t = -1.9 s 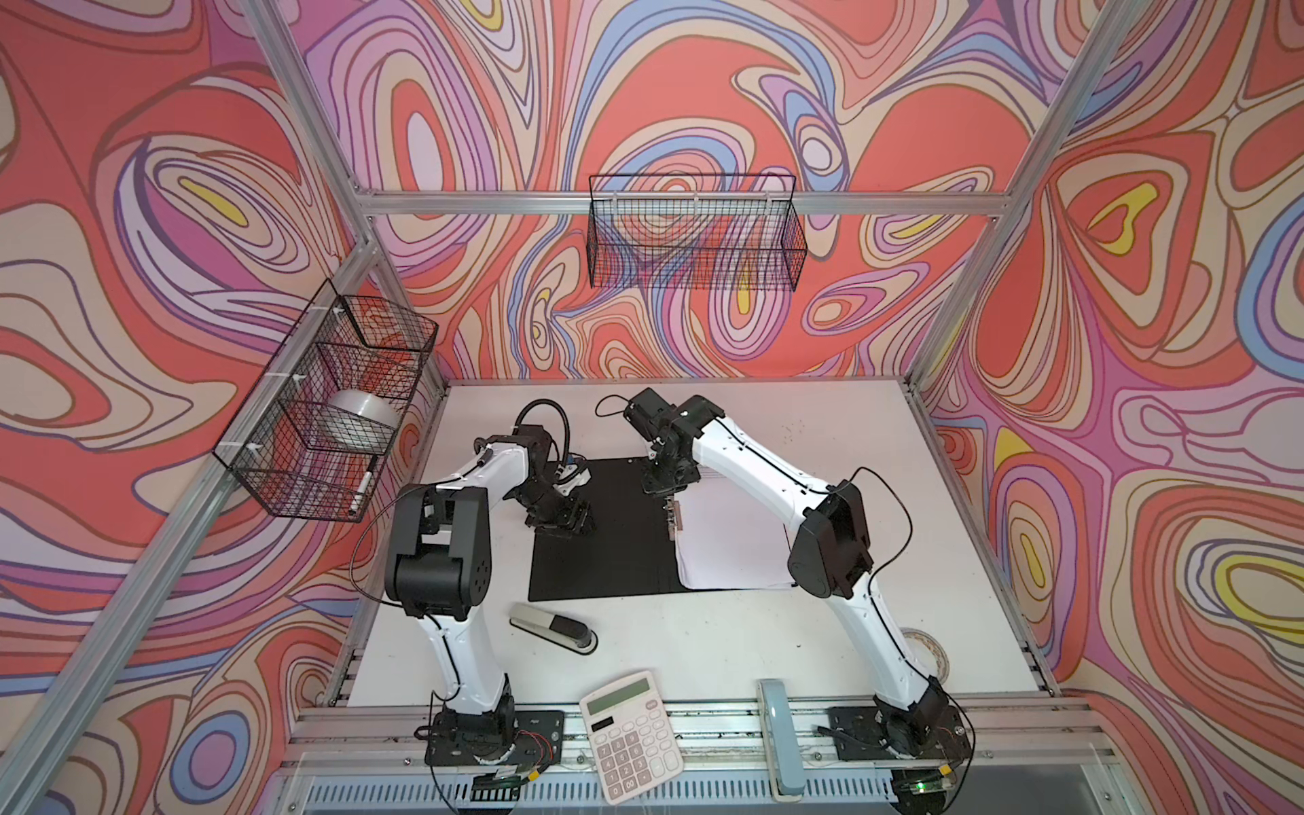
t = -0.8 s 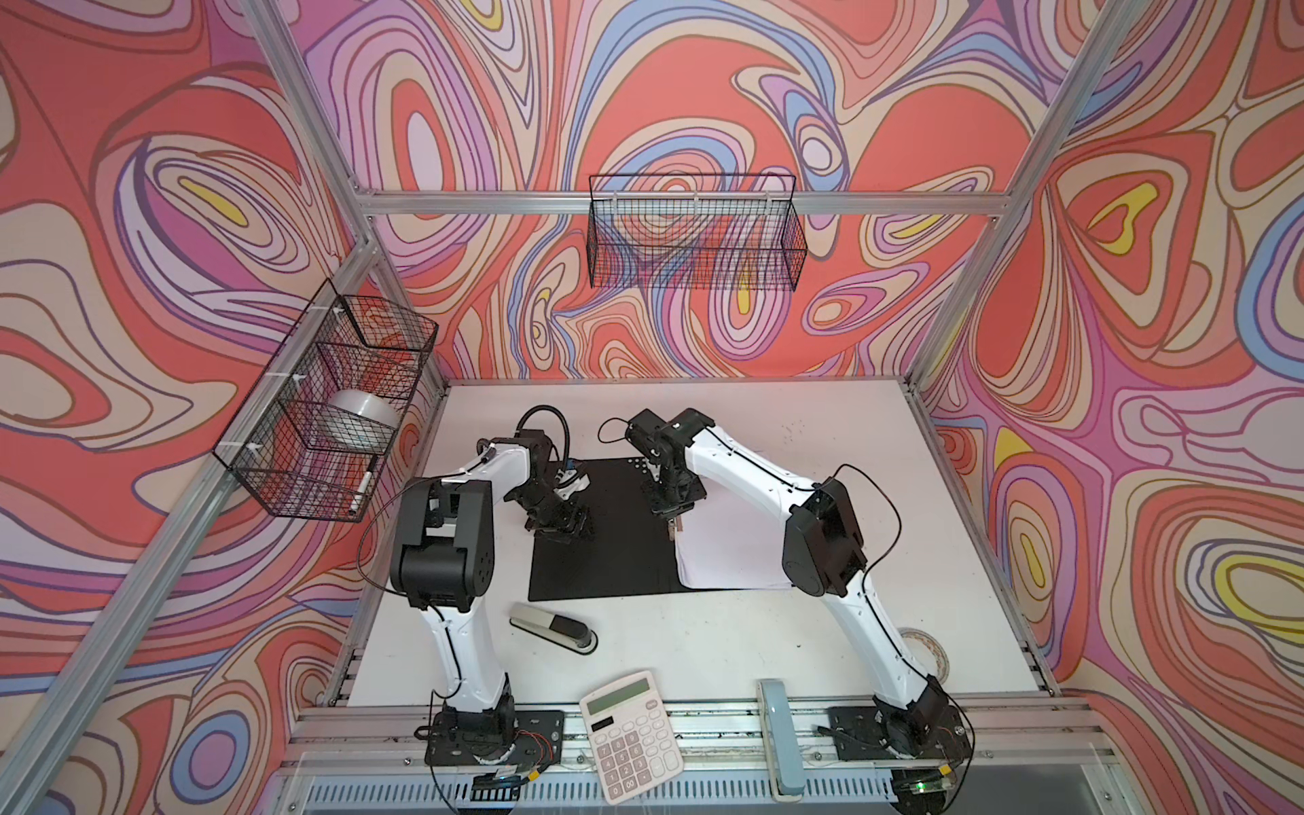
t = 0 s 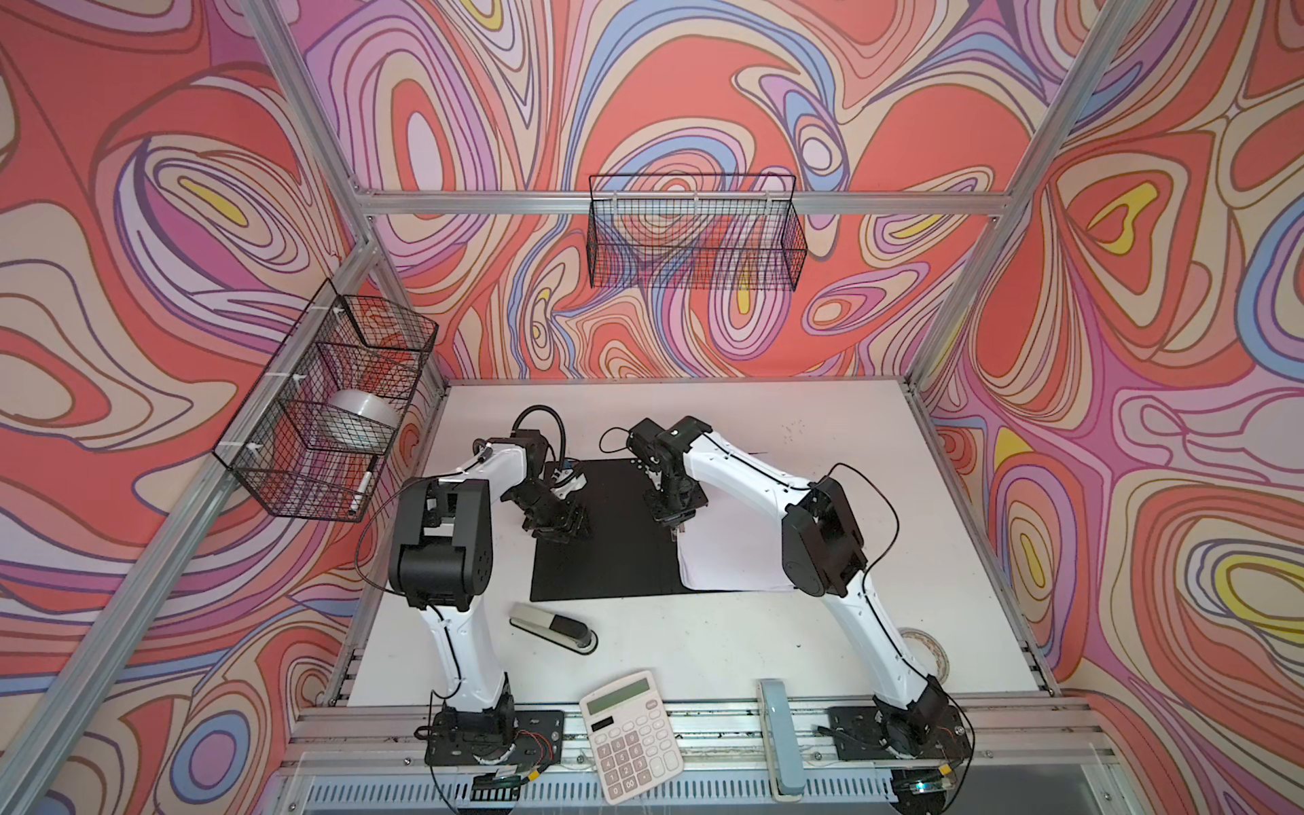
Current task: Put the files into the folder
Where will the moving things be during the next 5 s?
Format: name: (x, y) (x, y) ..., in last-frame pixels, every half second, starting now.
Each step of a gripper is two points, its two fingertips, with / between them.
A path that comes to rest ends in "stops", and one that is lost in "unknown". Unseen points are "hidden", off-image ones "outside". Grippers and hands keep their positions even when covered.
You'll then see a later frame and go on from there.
robot's left gripper: (568, 541)/(590, 540) (567, 540)/(588, 539) (567, 540)/(588, 539) (567, 540)/(588, 539) (567, 540)/(587, 538) (567, 540)/(587, 538) (567, 540)/(587, 537) (561, 536)/(583, 533) (521, 514)/(556, 508) (523, 532)/(559, 521) (525, 529)/(560, 516)
robot's right gripper: (674, 525)/(675, 524) (674, 529)/(676, 529) (675, 530)/(677, 529) (676, 530)/(677, 530) (676, 532)/(677, 532) (675, 532)/(676, 531) (674, 529)/(675, 529) (665, 511)/(672, 508) (746, 460)/(768, 466) (792, 506)/(813, 519) (791, 508)/(810, 521)

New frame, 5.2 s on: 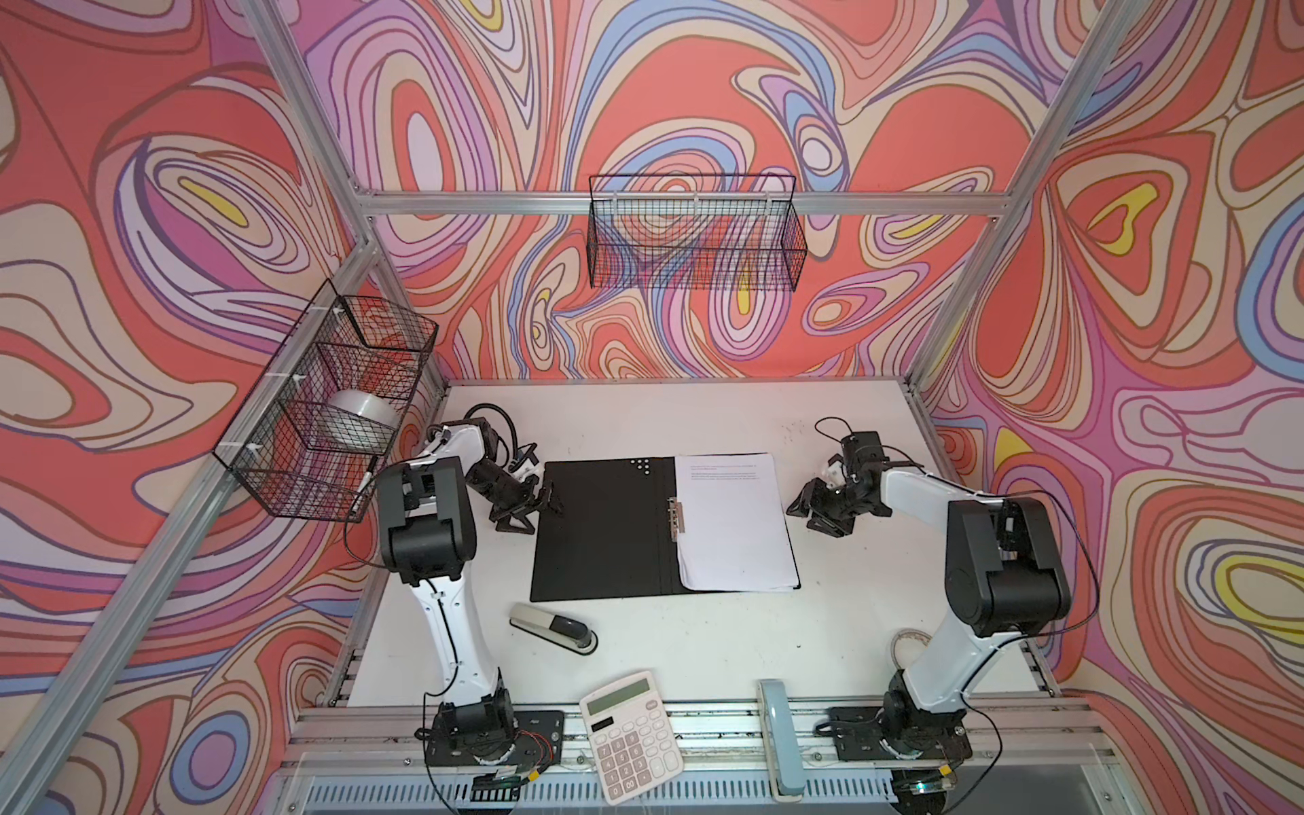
robot's left gripper: (535, 531)/(565, 517) (548, 538)/(573, 520) (550, 535)/(571, 516) (555, 530)/(572, 513) (554, 537)/(573, 523) (555, 540)/(577, 530) (557, 536)/(577, 521) (583, 517)/(593, 498) (552, 532)/(576, 520) (517, 530)/(554, 525) (534, 529)/(567, 523)
robot's right gripper: (788, 511)/(807, 524) (778, 508)/(795, 519) (779, 508)/(795, 519) (783, 506)/(800, 516) (783, 506)/(800, 516) (783, 506)/(799, 516) (784, 504)/(800, 514) (771, 502)/(786, 513) stops

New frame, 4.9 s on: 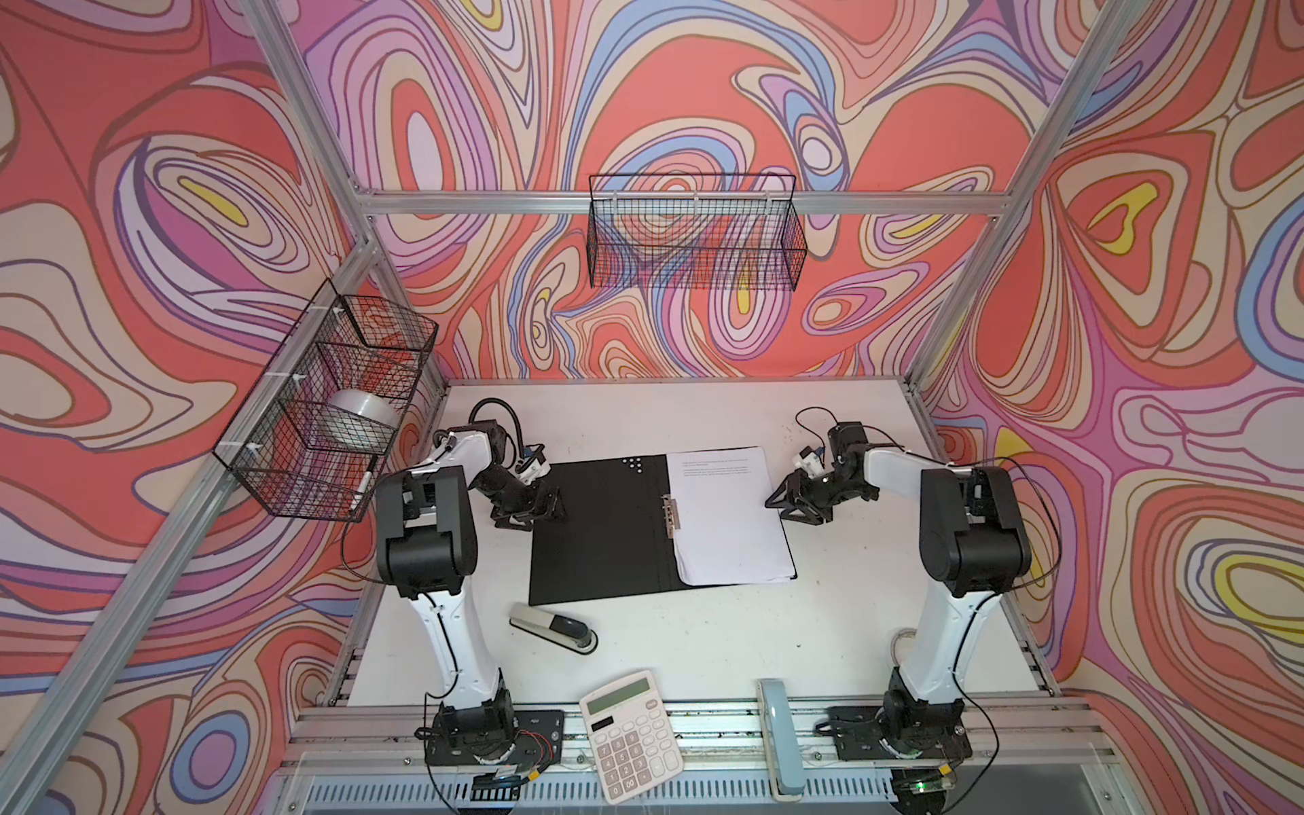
blue folder with black interior: (660, 520) (666, 520) (677, 522) (678, 518) (678, 514) (677, 503) (687, 501) (698, 502) stops
robot's left gripper: (533, 529)/(567, 523) (541, 533)/(572, 521) (554, 540)/(579, 524) (556, 532)/(578, 515) (567, 515)/(581, 496) (594, 480)/(597, 463) (631, 482)/(649, 473) (677, 460)/(700, 453) (705, 467)/(732, 459) (606, 460)/(640, 449) (543, 506)/(584, 503)
robot's right gripper: (766, 507)/(780, 518) (771, 505)/(786, 516) (778, 500)/(795, 510) (780, 499)/(797, 509) (782, 497)/(799, 507) (763, 503)/(778, 514) (761, 501)/(777, 513) (762, 507)/(780, 520) (778, 493)/(797, 507) (775, 475)/(793, 488) (730, 461)/(747, 472)

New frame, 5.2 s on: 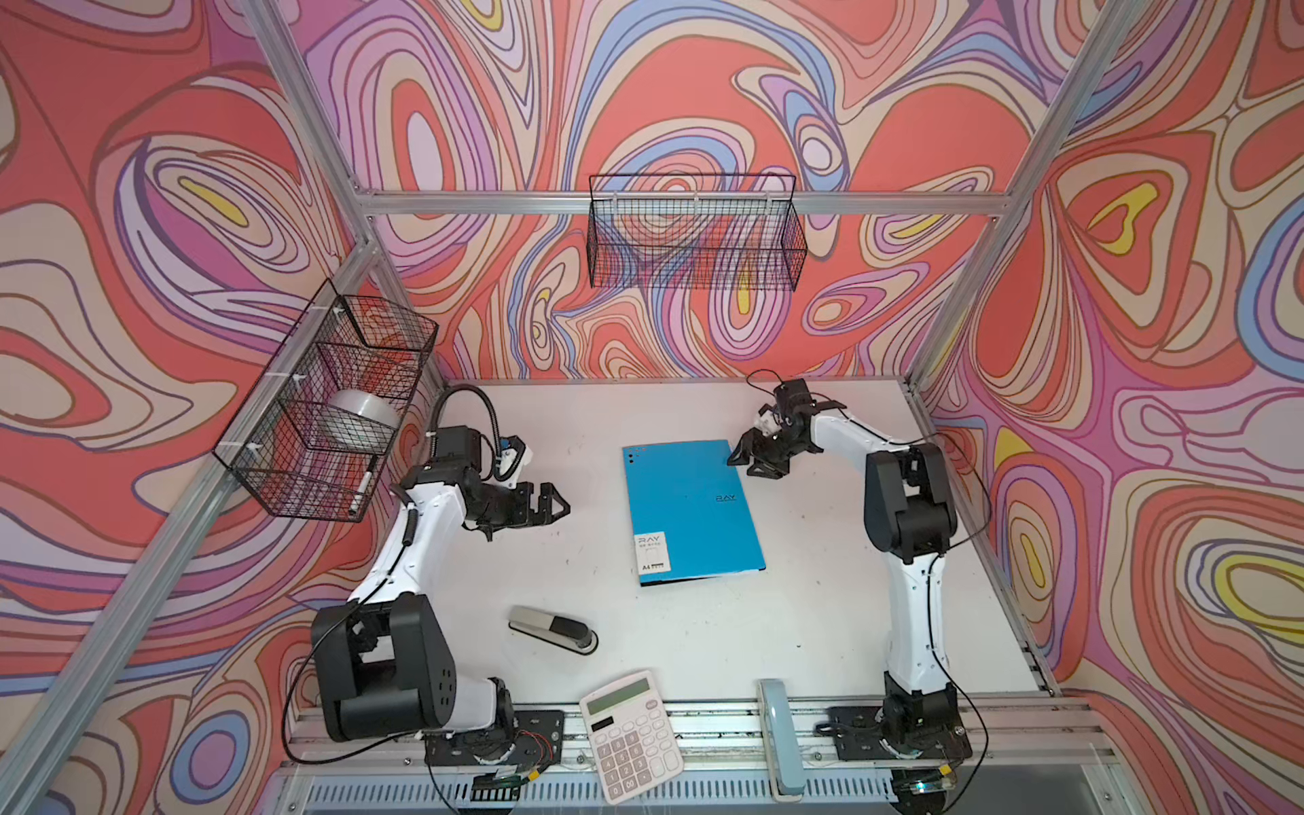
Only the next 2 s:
robot's left gripper: (524, 517)/(566, 511) (505, 533)/(547, 525) (500, 507)/(544, 504) (507, 496)/(552, 497) (512, 492)/(558, 496)
robot's right gripper: (731, 462)/(749, 472) (798, 464)/(835, 469) (820, 483)/(861, 483) (829, 472)/(871, 475) (825, 471)/(870, 475)

